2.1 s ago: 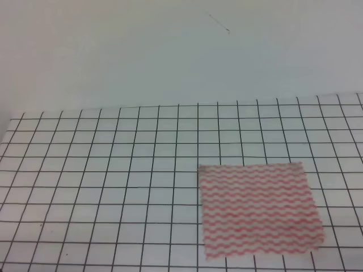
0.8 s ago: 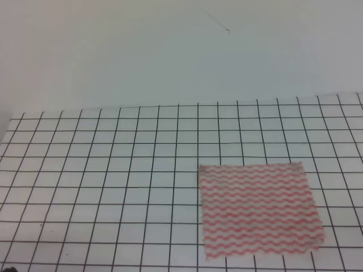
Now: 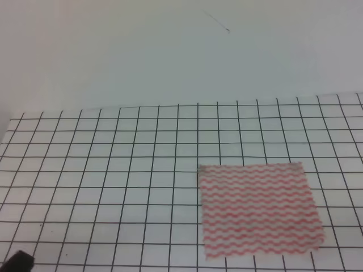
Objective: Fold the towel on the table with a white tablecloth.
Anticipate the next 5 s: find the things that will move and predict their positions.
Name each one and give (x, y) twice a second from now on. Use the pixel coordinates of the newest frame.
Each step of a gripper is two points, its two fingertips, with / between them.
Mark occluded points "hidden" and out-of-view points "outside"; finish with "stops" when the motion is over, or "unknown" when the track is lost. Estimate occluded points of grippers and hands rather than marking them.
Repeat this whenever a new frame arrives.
pink wavy-striped towel: (259, 210) (259, 210) (259, 210) (259, 210) (259, 210) (259, 210) (259, 210) (257, 205) (254, 195) (253, 188) (254, 187)
robot's left gripper: (14, 270)/(14, 270) outside (50, 200)/(50, 200) (96, 195)/(96, 195) (104, 196)/(104, 196) (110, 203)/(110, 203) (113, 210)/(113, 210) (114, 211)/(114, 211) (114, 213)/(114, 213) (114, 215)/(114, 215) (108, 202)/(108, 202)
robot's right gripper: outside outside outside (337, 210)/(347, 208) (320, 239)/(336, 236) (303, 246)/(337, 248) (301, 247)/(331, 253) (300, 230)/(312, 232) (293, 184)/(294, 184) (292, 167)/(298, 167) (286, 156)/(312, 145)

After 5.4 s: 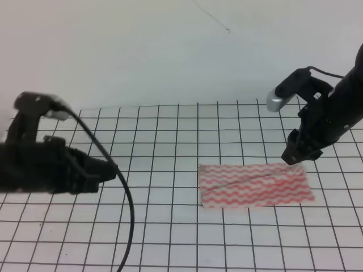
robot's left gripper: (120, 170)/(121, 170) (170, 151)/(176, 156) (216, 158)/(222, 164) (245, 192)/(250, 198) (241, 171)/(247, 177) (254, 192)/(259, 198) (252, 188)/(257, 195) (247, 192)/(250, 197) (250, 182)/(250, 182) (242, 175)/(245, 179) (231, 160)/(246, 179)
robot's right gripper: (284, 160)/(302, 140) (277, 160)/(294, 140) (275, 164)/(292, 145) (274, 160)/(291, 140) stops

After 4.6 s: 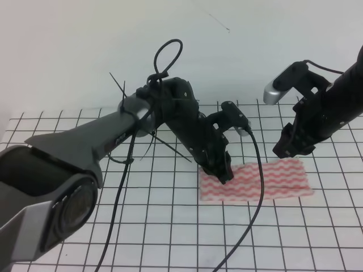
robot's left gripper: (242, 174)/(247, 182) (227, 158)/(242, 177) (222, 166)/(234, 179) (221, 159)/(233, 172) (225, 172)/(233, 181) (226, 177)/(231, 183) (228, 176)/(228, 176) (231, 164)/(231, 164) (225, 169)/(229, 175) (225, 175)/(231, 181) (226, 179)/(229, 181)

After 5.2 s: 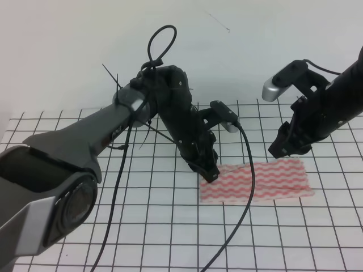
robot's left gripper: (228, 176)/(228, 177) (227, 166)/(227, 166) (223, 164)/(230, 174) (216, 128)/(223, 135) (207, 113)/(208, 114) (205, 113)/(206, 114) (203, 113)/(204, 114) (203, 113)/(204, 114) (204, 117)/(205, 118) (186, 125)/(187, 125) (163, 103)/(163, 103)
robot's right gripper: (269, 157)/(286, 139) (269, 157)/(286, 138) (276, 150)/(299, 135) (294, 154)/(319, 145) (293, 166)/(308, 161) (297, 164)/(298, 164) (303, 162)/(303, 162) (307, 156)/(311, 154) (292, 152)/(303, 146) (236, 168)/(236, 168) (225, 187)/(225, 187)

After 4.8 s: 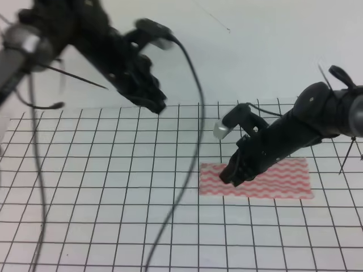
robot's left gripper: (170, 113)/(170, 113) (158, 98)/(158, 98) (158, 98)/(158, 98) (158, 99)/(158, 99) (158, 99)/(158, 99) (158, 99)/(158, 99) (158, 100)/(158, 100) (163, 99)/(163, 99) (195, 94)/(195, 94) (177, 65)/(177, 65) (162, 120)/(164, 121)
robot's right gripper: (224, 181)/(225, 181) (227, 196)/(227, 196) (223, 190)/(223, 190) (217, 194)/(217, 194) (213, 182)/(213, 182) (217, 197)/(217, 197) (214, 195)/(214, 195) (243, 160)/(245, 158) (294, 151)/(304, 148) (298, 158)/(310, 154) (298, 168)/(315, 164)

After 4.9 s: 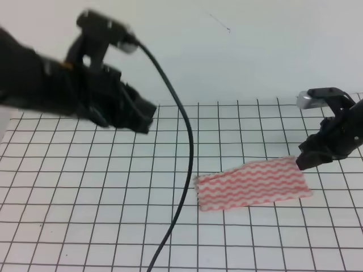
pink wavy-striped towel: (254, 185) (253, 185) (252, 185) (246, 186) (235, 187) (219, 189) (210, 190) (207, 191) stops
robot's left gripper: (163, 108)/(163, 108) (166, 134)/(176, 138) (168, 139)/(180, 144) (169, 140)/(181, 145) (163, 143)/(174, 149) (151, 145)/(163, 152) (150, 144)/(162, 151) (151, 146)/(162, 153) (151, 146)/(162, 153) (152, 145)/(160, 150) (151, 147)/(159, 151)
robot's right gripper: (299, 167)/(314, 163) (296, 176)/(315, 172) (291, 185)/(302, 183) (289, 184)/(290, 184) (254, 184)/(255, 184) (222, 184)/(222, 184) (201, 183)/(202, 183) (184, 195)/(195, 190) (183, 181)/(189, 178) (202, 190)/(203, 190) (188, 199)/(188, 198)

